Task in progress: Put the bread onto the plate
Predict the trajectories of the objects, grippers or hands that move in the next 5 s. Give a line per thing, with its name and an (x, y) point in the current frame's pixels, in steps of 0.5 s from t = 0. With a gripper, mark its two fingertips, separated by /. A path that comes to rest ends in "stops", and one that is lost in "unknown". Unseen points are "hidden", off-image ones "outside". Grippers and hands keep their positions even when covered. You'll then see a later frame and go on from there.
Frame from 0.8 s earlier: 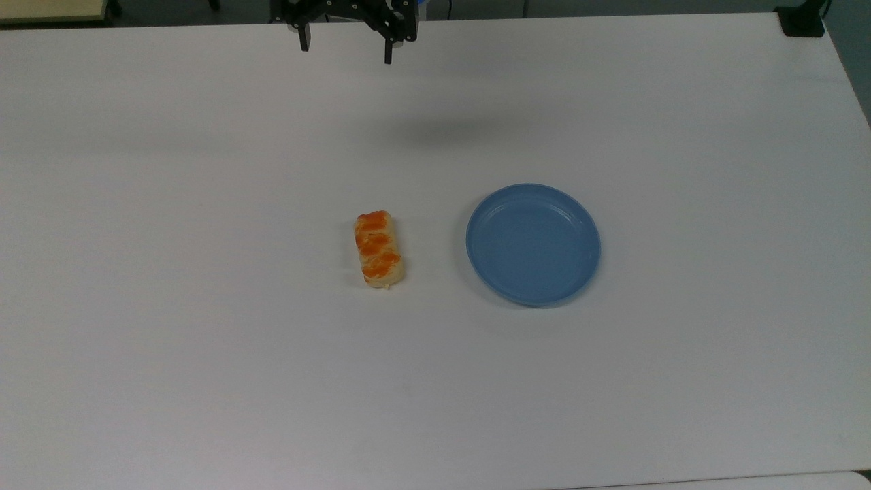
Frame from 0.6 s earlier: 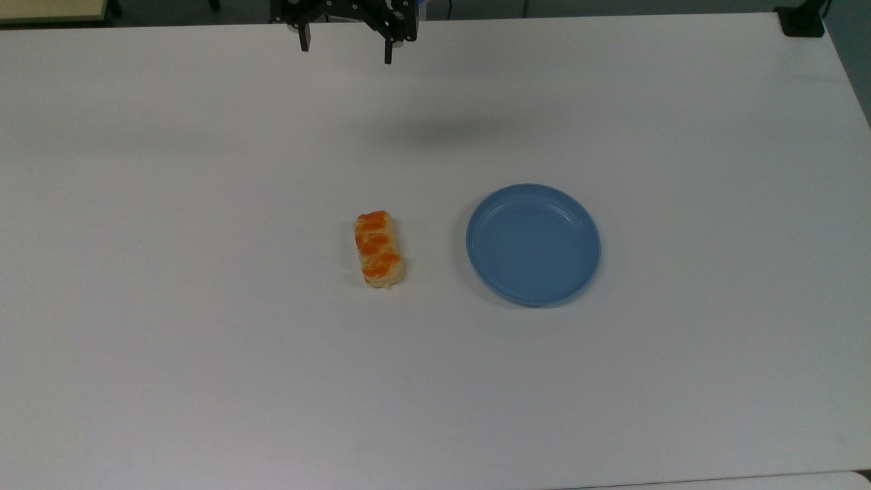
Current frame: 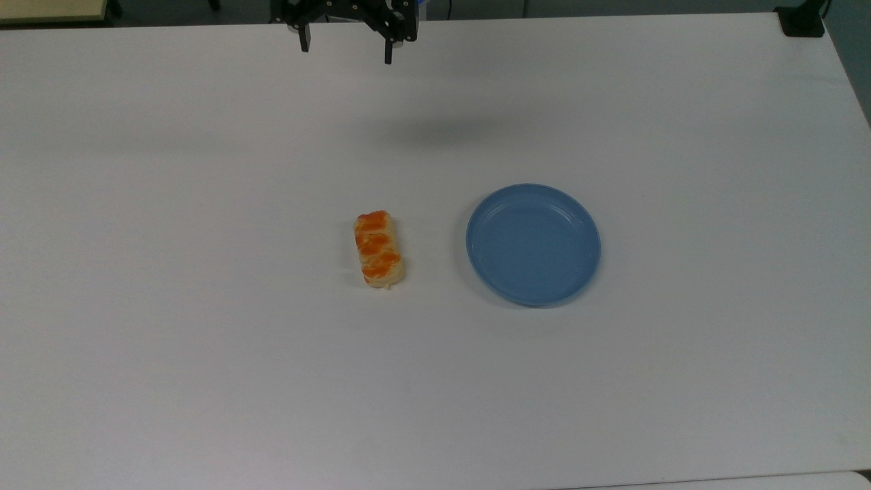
golden bread roll: (378, 249) (378, 249) (378, 249) (379, 249) (394, 246) (443, 230) (518, 222) (527, 237) (523, 246) stops
black two-finger gripper: (305, 50)/(388, 63) (308, 112)/(388, 119) (324, 183)/(397, 184) (358, 253)/(414, 249) (381, 257)/(414, 254) (432, 239)/(463, 237) (509, 229)/(538, 228) (511, 237)/(553, 238) (487, 221)/(549, 225) (413, 139)/(491, 146) (333, 54)/(418, 64)

